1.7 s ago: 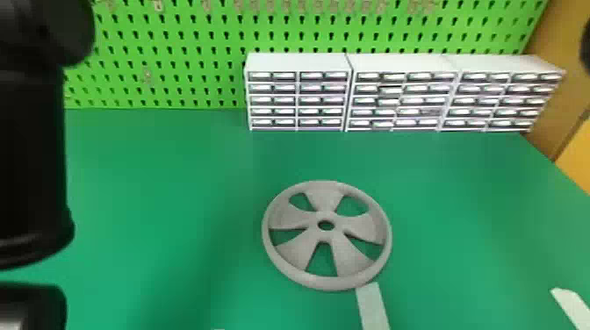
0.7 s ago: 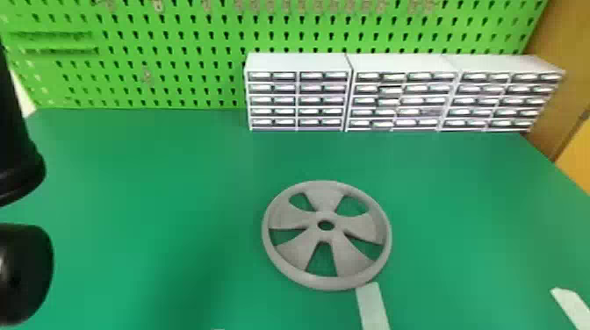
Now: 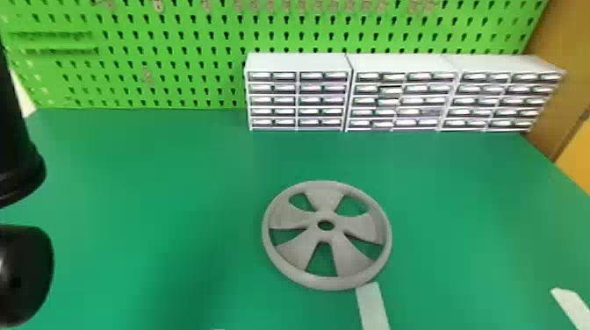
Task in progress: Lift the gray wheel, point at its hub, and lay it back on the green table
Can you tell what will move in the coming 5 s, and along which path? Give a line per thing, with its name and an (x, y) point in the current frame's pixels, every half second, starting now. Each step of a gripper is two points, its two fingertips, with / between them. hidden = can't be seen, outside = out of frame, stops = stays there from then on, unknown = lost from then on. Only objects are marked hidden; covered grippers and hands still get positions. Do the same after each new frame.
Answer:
robot's left gripper: outside outside outside outside outside outside outside outside (114, 56)/(178, 59) (126, 118)/(183, 119) (138, 152)/(192, 152)
robot's right gripper: outside outside outside outside outside outside outside outside (454, 83)/(516, 81) (451, 130)/(508, 129) (449, 166)/(503, 165)

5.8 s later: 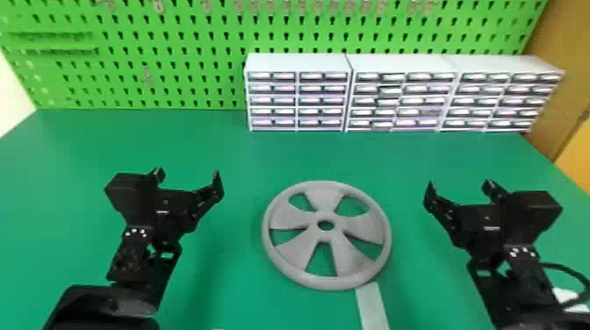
robot's left gripper: (168, 168)/(219, 172) (168, 165)/(219, 169) (169, 163)/(220, 166) (166, 163)/(218, 166) (165, 162)/(216, 165) (164, 162)/(216, 165) (165, 161)/(216, 165) (165, 161)/(217, 164) (166, 157)/(219, 161) stops
robot's right gripper: (433, 179)/(485, 179) (435, 177)/(487, 176) (432, 176)/(483, 175) (431, 174)/(483, 173) (427, 170)/(479, 168) stops

